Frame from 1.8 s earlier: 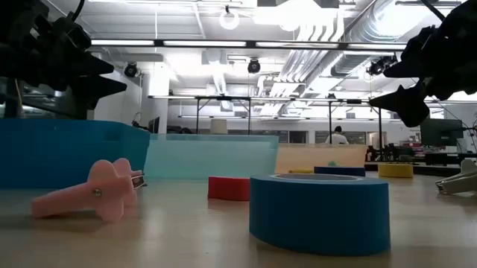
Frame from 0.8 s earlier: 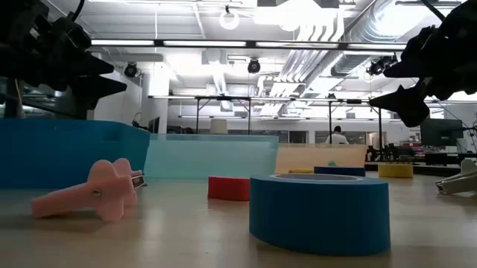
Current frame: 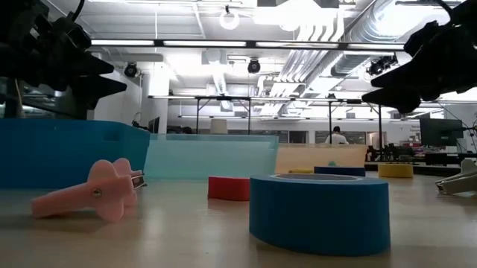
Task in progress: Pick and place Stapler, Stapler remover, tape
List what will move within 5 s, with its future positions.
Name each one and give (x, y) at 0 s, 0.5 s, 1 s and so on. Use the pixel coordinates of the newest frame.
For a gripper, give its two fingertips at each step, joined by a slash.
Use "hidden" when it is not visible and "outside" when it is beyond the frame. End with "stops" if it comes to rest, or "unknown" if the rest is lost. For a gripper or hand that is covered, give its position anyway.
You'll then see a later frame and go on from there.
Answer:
robot's right gripper: (371, 88)/(362, 100) (366, 80)/(360, 93) (370, 69)/(362, 93) (383, 98)/(396, 113) (359, 100)/(377, 117) (363, 122)/(388, 137) (379, 148)/(403, 157) (384, 137)/(399, 139) (389, 160)/(395, 155) (394, 180)/(401, 174) (393, 180)/(399, 178)

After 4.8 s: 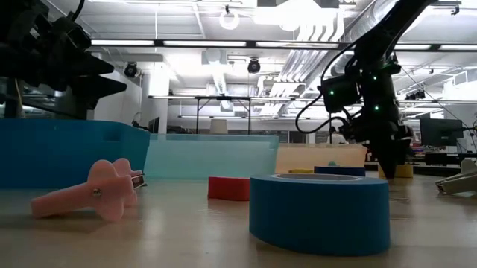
yellow tape roll: (396, 170) (397, 171) (378, 144) (333, 121) (329, 139) (328, 154) hidden hidden hidden hidden hidden
robot's right gripper: (395, 182)/(402, 178) (395, 180)/(397, 179) (370, 148)/(372, 148) (321, 120)/(323, 120) (323, 148)/(326, 148) (329, 160)/(332, 160) (338, 164)/(342, 164) (330, 165)/(339, 165) (325, 143)/(335, 144) (324, 108)/(333, 111) (332, 71)/(341, 76)

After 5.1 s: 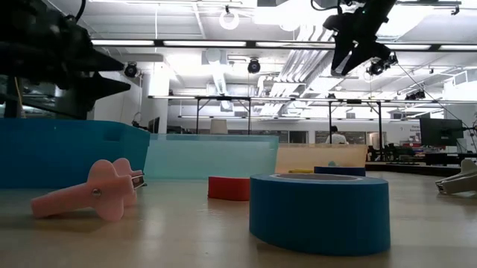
small dark tape roll: hidden hidden hidden hidden hidden hidden hidden hidden hidden (206, 111) (249, 43)
robot's left gripper: (128, 91)/(123, 73) (131, 78)/(133, 59) (139, 81)/(149, 71) (146, 124)/(161, 119) (149, 142)/(165, 140) (145, 154)/(161, 154) (145, 162)/(160, 162) (147, 167)/(154, 167) (158, 160)/(161, 160) (207, 119)/(209, 118) (253, 48)/(253, 46)
robot's right gripper: (332, 70)/(341, 75) (329, 68)/(338, 73) (328, 67)/(337, 72) (327, 67)/(336, 72) (327, 67)/(336, 72) (328, 67)/(337, 72) (328, 68)/(337, 72) (328, 68)/(337, 72) (328, 68)/(337, 72) (326, 66)/(334, 71) (288, 14)/(290, 26)

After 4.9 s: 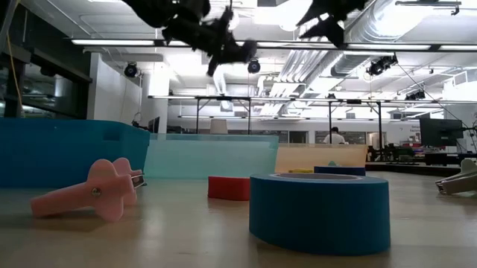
small dark tape roll: (247, 51) (256, 10) (259, 3) (259, 2) (261, 4) (262, 8) (272, 30) (292, 69) (299, 112) hidden hidden
robot's left gripper: (250, 58)/(250, 56) (262, 16)/(261, 13) (265, 9)/(265, 6) (265, 8)/(265, 6) (267, 7)/(267, 4) (267, 16)/(267, 10) (260, 36)/(262, 21) (242, 44)/(245, 29) (234, 58)/(239, 44) (227, 66)/(234, 55) (217, 77)/(226, 68)
robot's right gripper: (294, 24)/(296, 35) outside/(273, 3) outside outside outside outside (259, 24)/(260, 27) (283, 70)/(285, 72) (291, 124)/(293, 126) (313, 149)/(316, 150) (321, 160)/(325, 160)

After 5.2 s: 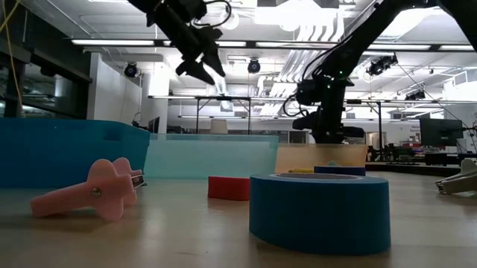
robot's left gripper: (214, 83)/(224, 76) (216, 98)/(225, 92) (211, 101)/(216, 100) (211, 119)/(213, 120) (215, 138)/(213, 140) (217, 149)/(210, 151) (216, 150)/(208, 152) (215, 155)/(207, 158) (208, 158)/(200, 160) (214, 167)/(207, 169) (213, 167)/(209, 169)
robot's right gripper: (321, 160)/(326, 160) (318, 160)/(330, 161) (312, 156)/(328, 160) (311, 124)/(326, 129) (322, 77)/(335, 86) (325, 70)/(337, 78) stops

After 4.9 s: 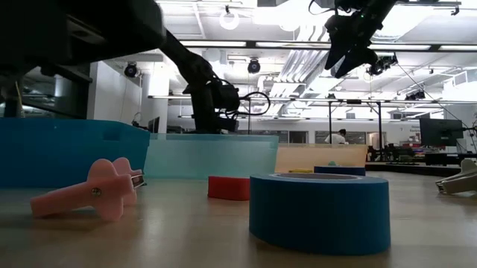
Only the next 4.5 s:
large black tape roll: hidden hidden (225, 123) (228, 119) (226, 123) (233, 133) (235, 149) (235, 164) (235, 165) hidden
robot's left gripper: (213, 167)/(209, 169) (207, 145)/(205, 146) (215, 126)/(212, 124) (228, 127)/(228, 126) (205, 126)/(204, 124) (220, 144)/(218, 144) (226, 146)/(223, 147) (225, 157)/(223, 159) (225, 157)/(221, 160) (210, 135)/(209, 138)

